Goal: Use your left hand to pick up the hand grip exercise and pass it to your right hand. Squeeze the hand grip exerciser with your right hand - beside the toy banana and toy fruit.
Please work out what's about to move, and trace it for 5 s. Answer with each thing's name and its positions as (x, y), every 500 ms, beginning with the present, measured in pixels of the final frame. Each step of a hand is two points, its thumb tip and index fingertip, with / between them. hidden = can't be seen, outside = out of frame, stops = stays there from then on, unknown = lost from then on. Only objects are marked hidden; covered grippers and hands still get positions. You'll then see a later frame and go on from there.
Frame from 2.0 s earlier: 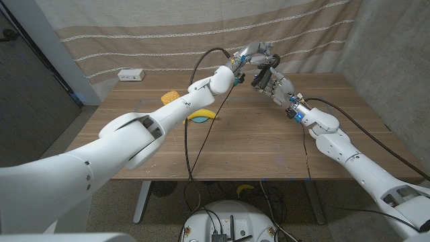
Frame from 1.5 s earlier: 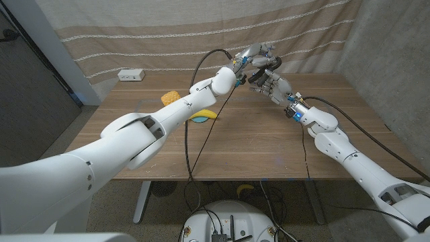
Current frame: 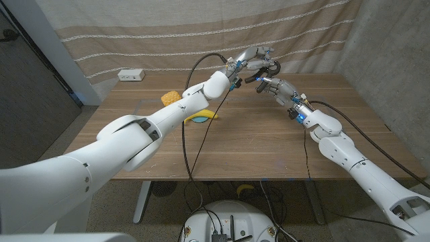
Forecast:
black hand grip exerciser: (265, 74) (268, 74) (271, 75) (273, 75) (277, 74) (276, 74) (275, 73) stops
left robot hand: (273, 65)/(274, 58) (272, 64)/(273, 58) (271, 64)/(271, 58) (270, 64)/(270, 58) (263, 66)/(269, 58) (263, 66)/(269, 59) (264, 67)/(270, 60) (265, 67)/(271, 61) stops
right robot hand: (263, 79)/(257, 79) (267, 78)/(261, 79) (270, 78)/(265, 80) (273, 77)/(269, 81) (276, 77)/(272, 80) (276, 77)/(272, 80) (275, 77)/(271, 80) (275, 77)/(271, 80) (274, 78)/(270, 81) (275, 77)/(270, 81) (281, 73)/(270, 80)

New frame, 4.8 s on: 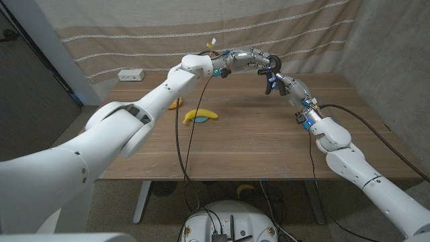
black hand grip exerciser: (273, 73) (272, 73) (274, 71) (272, 70) (269, 73) (271, 80) (273, 80) (275, 80) (275, 79) (280, 77) (284, 75)
left robot hand: (267, 67)/(272, 62) (268, 66)/(273, 61) (270, 65)/(275, 60) (269, 64)/(274, 59) (267, 67)/(272, 62) (269, 72)/(275, 68) (271, 71)/(278, 68) (273, 71)/(279, 68) (273, 71)/(279, 67) (269, 69)/(277, 63) (263, 66)/(272, 56)
right robot hand: (277, 75)/(270, 80) (286, 70)/(269, 79) (289, 69)/(271, 79) (281, 70)/(263, 79) (271, 77)/(258, 78) (266, 80)/(256, 81) (262, 87)/(257, 83) (262, 87)/(259, 84) (262, 85)/(263, 83) (268, 82)/(267, 80) (272, 79)/(270, 77)

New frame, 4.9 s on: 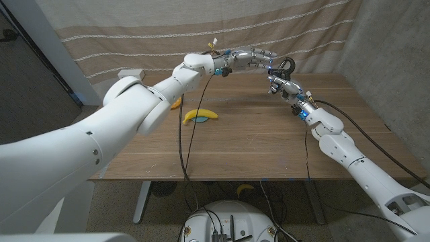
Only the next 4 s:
black hand grip exerciser: (284, 75) (284, 75) (285, 75) (287, 75) (289, 74) (290, 74) (293, 75) (297, 75) (300, 75)
left robot hand: (265, 67)/(274, 59) (255, 59)/(266, 46) (245, 51)/(256, 34) (234, 49)/(243, 31) (222, 51)/(229, 32) (211, 55)/(215, 35) (202, 61)/(206, 41) (196, 66)/(199, 48) (190, 71)/(193, 53)
right robot hand: (272, 79)/(270, 77) (273, 79)/(271, 77) (274, 79)/(272, 77) (276, 76)/(275, 78) (277, 75)/(277, 79) (279, 75)/(278, 79) (282, 75)/(281, 79) (286, 74)/(285, 79) (290, 74)/(288, 79)

